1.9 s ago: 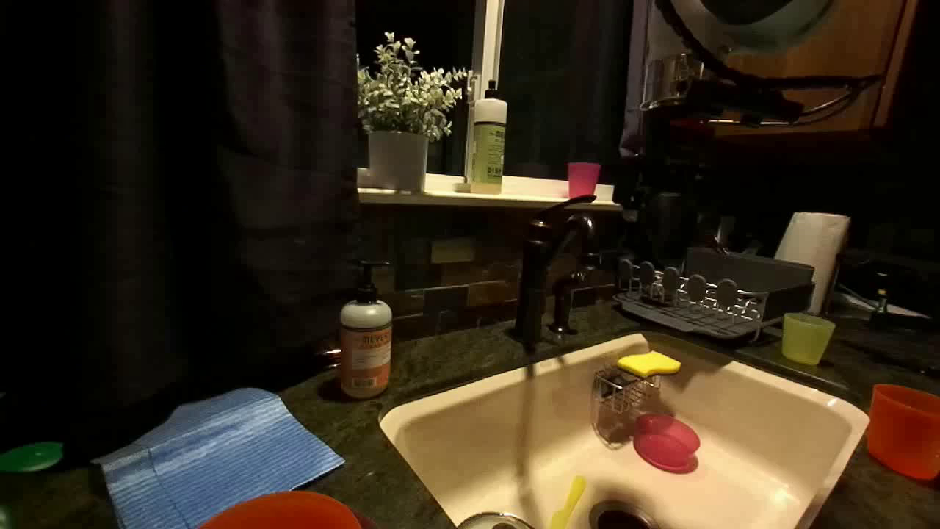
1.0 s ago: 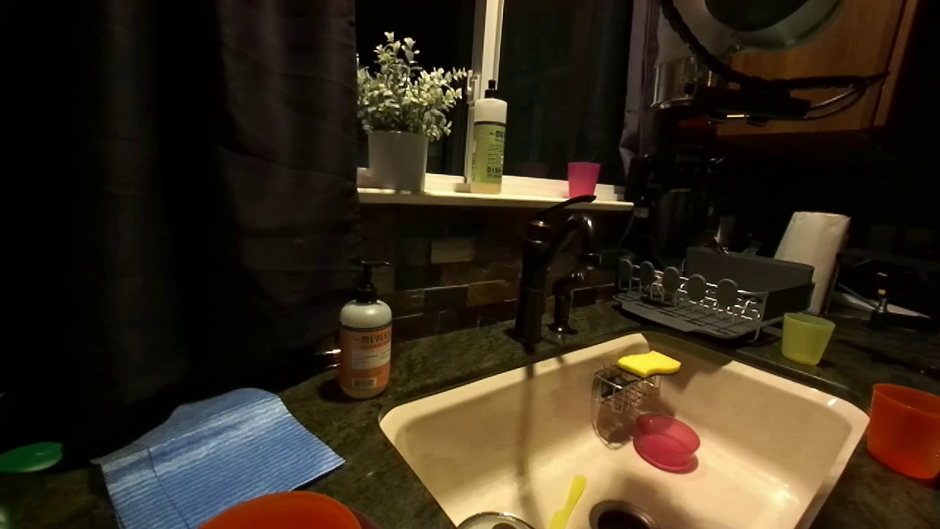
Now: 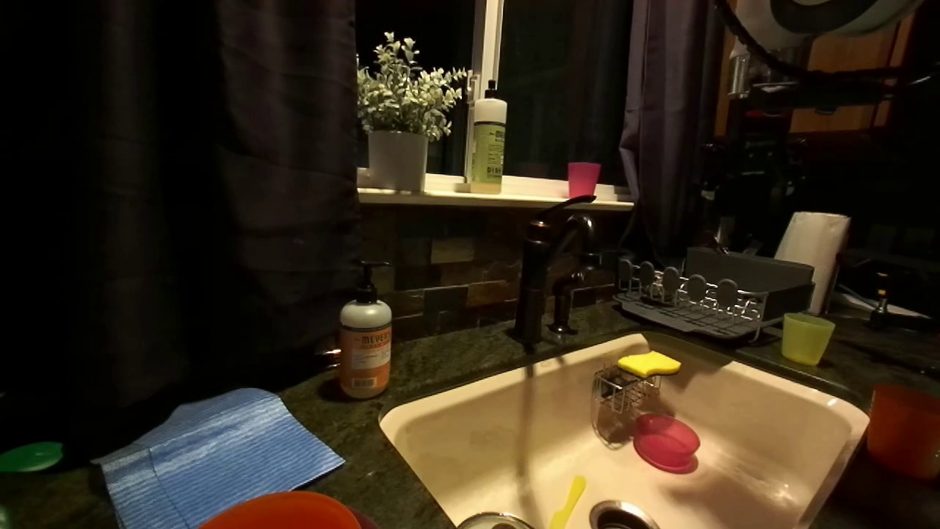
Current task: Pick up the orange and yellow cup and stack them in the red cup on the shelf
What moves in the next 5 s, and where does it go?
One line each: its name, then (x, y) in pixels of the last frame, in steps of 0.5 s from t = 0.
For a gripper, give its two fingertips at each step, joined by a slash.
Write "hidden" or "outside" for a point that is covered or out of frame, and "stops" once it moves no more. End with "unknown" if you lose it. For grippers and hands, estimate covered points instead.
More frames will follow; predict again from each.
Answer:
black robot gripper: (720, 229)/(773, 232) (726, 228)/(782, 229) (755, 225)/(812, 225) (764, 233)/(818, 236) (774, 241)/(824, 248) (782, 251)/(831, 259) (796, 268)/(843, 276) (803, 290)/(850, 299) (805, 308)/(848, 315) (800, 317)/(837, 320) (789, 323)/(818, 319)

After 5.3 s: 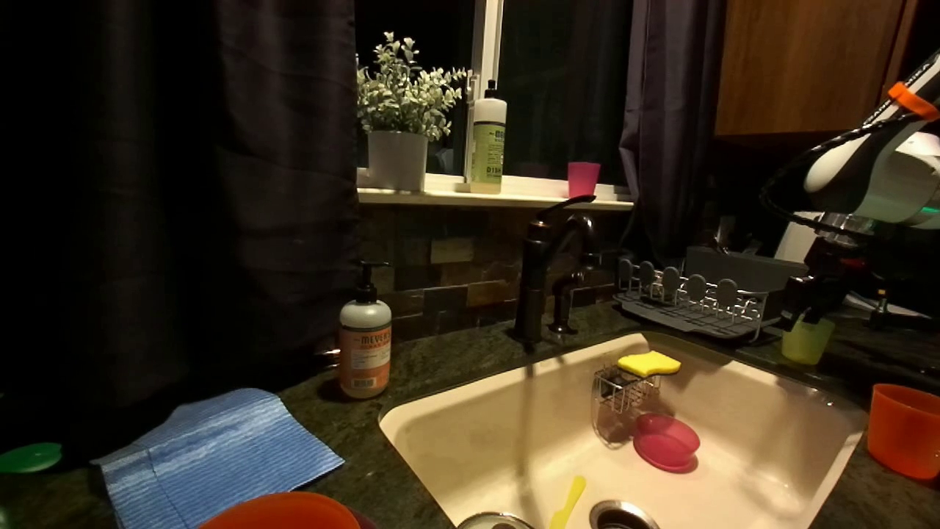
yellow cup: (806, 339) (801, 342) (794, 336) (786, 307) (757, 259) (726, 227) (702, 204) (682, 177) (653, 159) (628, 148) (605, 138)
black robot gripper: (786, 328)/(809, 322) (787, 338)/(797, 329) (781, 331)/(789, 324) (768, 300)/(778, 294) (738, 252)/(749, 248) (709, 219)/(719, 216) (687, 196)/(695, 193) (668, 168)/(677, 166) (643, 148)/(650, 147) (619, 137)/(626, 136) (596, 126)/(604, 126)

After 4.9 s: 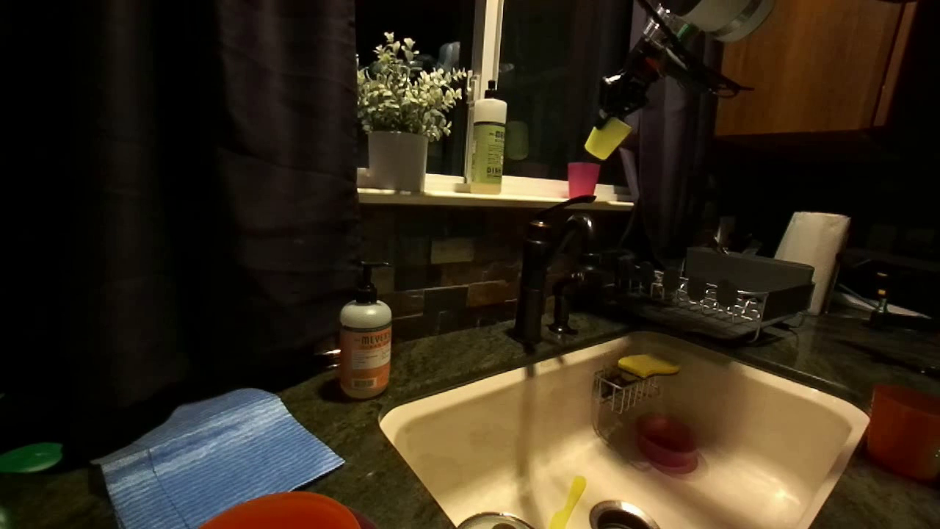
yellow cup: (607, 138) (596, 137) (592, 140) (592, 144) (591, 149) (590, 155) (583, 173) stops
black robot gripper: (598, 126)/(605, 126) (588, 127)/(595, 126) (583, 130)/(590, 129) (583, 135)/(590, 133) (583, 140)/(590, 139) (581, 146)/(592, 144) (576, 136)/(609, 145) (587, 107)/(622, 119) (624, 84)/(660, 96) (692, 97)/(741, 97) (747, 113)/(808, 104)

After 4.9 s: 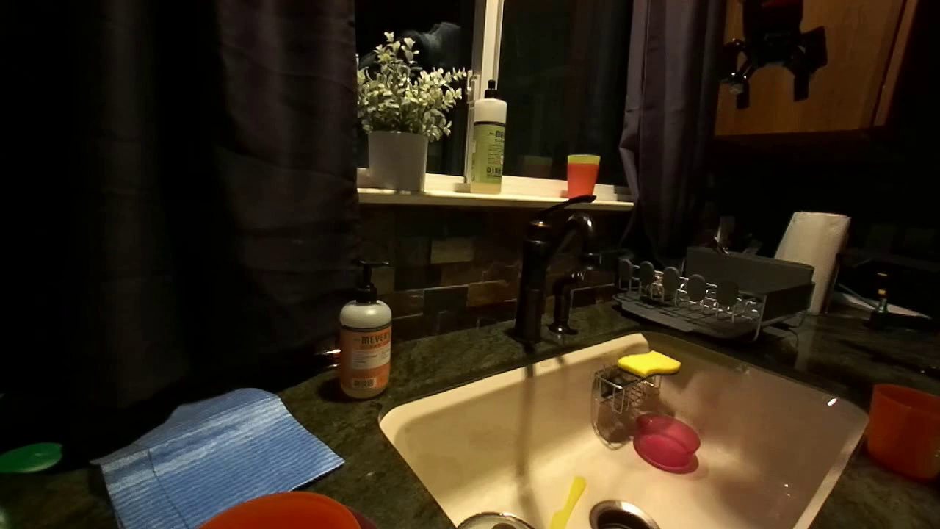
black robot gripper: (742, 107)/(801, 98) (762, 127)/(830, 120) (787, 145)/(859, 139) (842, 140)/(885, 150) (861, 171)/(890, 172) (891, 215)/(895, 211) (909, 248)/(895, 239) (918, 278)/(901, 267) (916, 287)/(896, 276) (914, 296)/(890, 284) (916, 310)/(888, 297)

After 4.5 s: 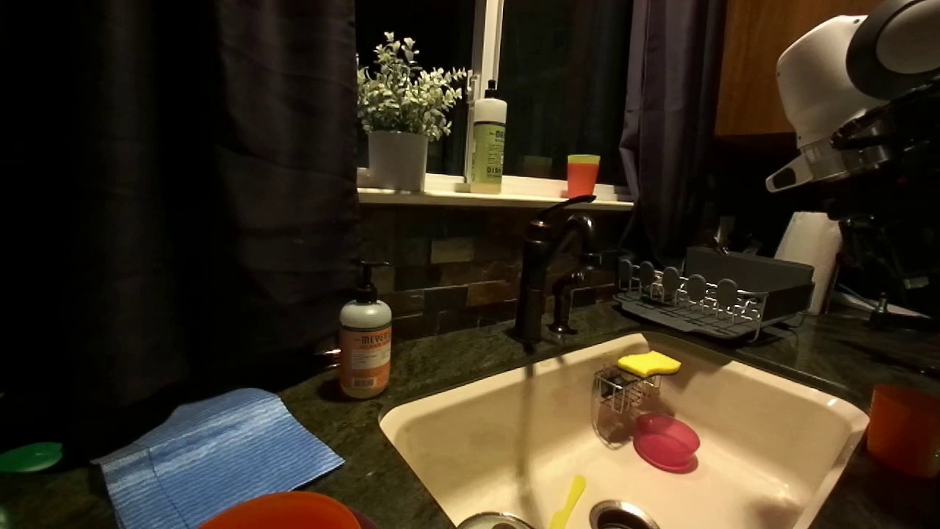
orange cup: (908, 431) (908, 431) (908, 431) (908, 431) (908, 431) (908, 431) (908, 431) (906, 430) (897, 426) (888, 421) (874, 396)
black robot gripper: (914, 297)/(890, 285) (916, 310)/(888, 298) (919, 324)/(886, 311) (922, 339)/(885, 325) (928, 359)/(891, 341) (911, 370)/(902, 356) (900, 386)/(909, 374) (898, 394)/(907, 385) (887, 394)/(895, 386) (876, 394)/(884, 387) (864, 372)/(871, 366)

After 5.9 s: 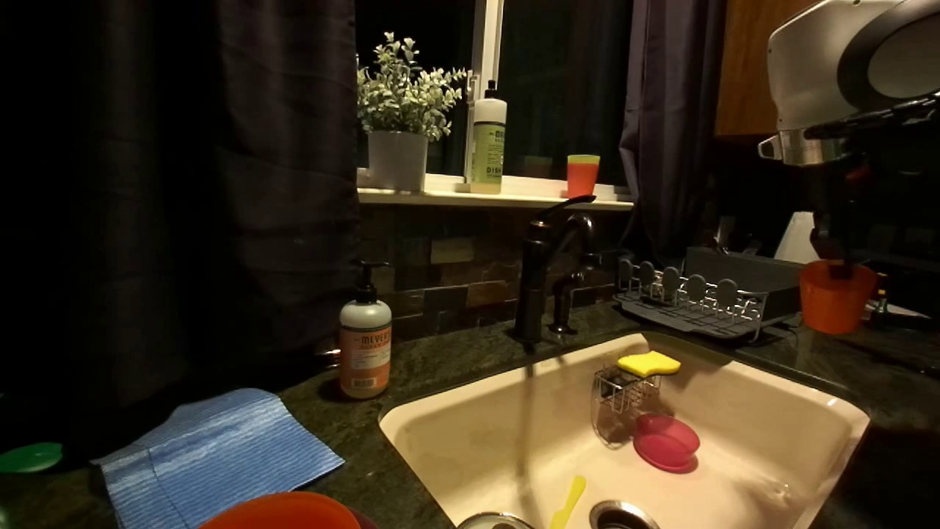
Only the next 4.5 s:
orange cup: (836, 297) (792, 281) (754, 266) (711, 210) (668, 181) (641, 153) (631, 143) (627, 131) (617, 126) (604, 126)
black robot gripper: (840, 278)/(848, 272) (801, 264)/(807, 259) (767, 251)/(773, 247) (726, 198)/(733, 200) (683, 172)/(690, 173) (655, 145)/(662, 147) (645, 135)/(651, 137) (642, 123)/(649, 126) (632, 118)/(639, 121) (618, 118)/(626, 121)

